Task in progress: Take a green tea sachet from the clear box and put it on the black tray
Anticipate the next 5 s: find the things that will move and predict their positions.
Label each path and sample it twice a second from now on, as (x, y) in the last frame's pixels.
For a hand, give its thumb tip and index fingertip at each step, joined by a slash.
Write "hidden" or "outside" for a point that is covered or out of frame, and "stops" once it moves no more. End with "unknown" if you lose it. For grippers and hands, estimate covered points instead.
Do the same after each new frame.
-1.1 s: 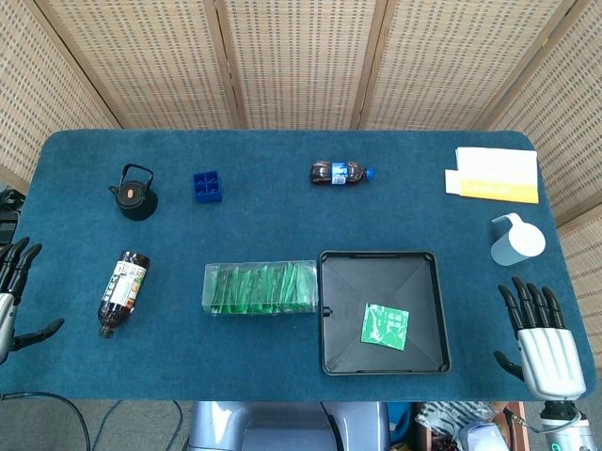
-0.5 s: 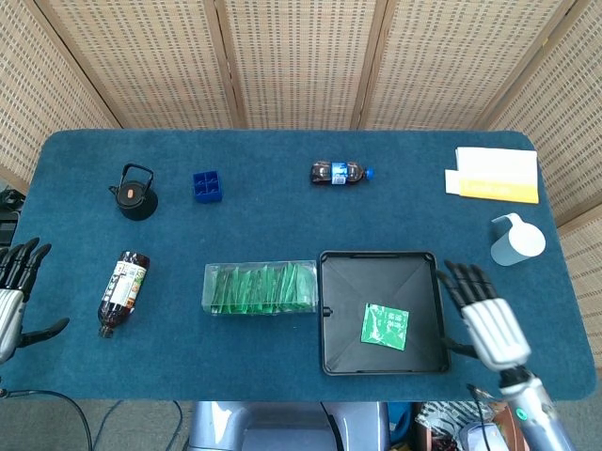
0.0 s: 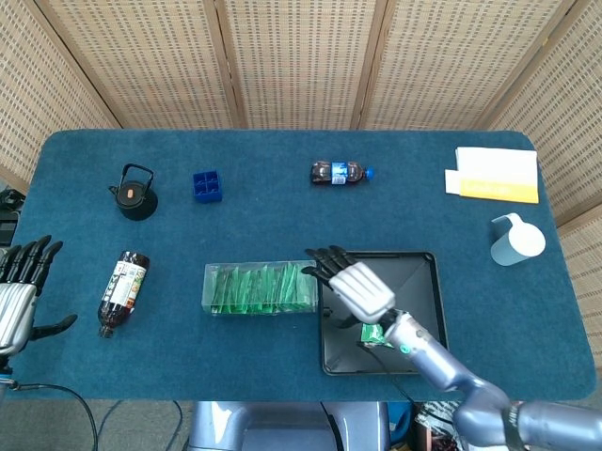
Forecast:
clear box with hinged lid: (261, 288) (261, 288) (261, 287) (260, 286) (257, 282) (256, 267) stops
right robot hand: (340, 326)/(302, 271) (291, 317)/(258, 266) (277, 311)/(249, 264) (272, 296)/(252, 262) (269, 258)/(257, 239) (280, 234)/(273, 215) (282, 240)/(275, 223) (282, 241)/(271, 211) (283, 256)/(268, 223) (286, 282)/(271, 260) (284, 292)/(270, 277)

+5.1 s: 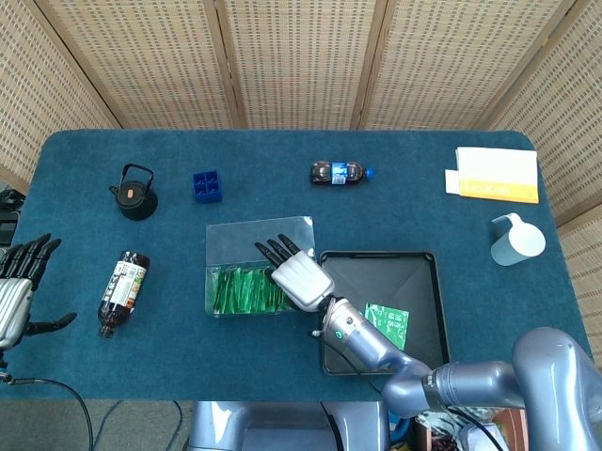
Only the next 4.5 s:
right robot hand: (283, 293)/(270, 279) (283, 294)/(272, 282) (284, 295)/(274, 283) (285, 295)/(277, 283) (287, 294)/(280, 283) (286, 294)/(279, 284) (281, 291)/(275, 284) (303, 275)/(298, 268) (373, 298)/(370, 290) (414, 319)/(395, 272)

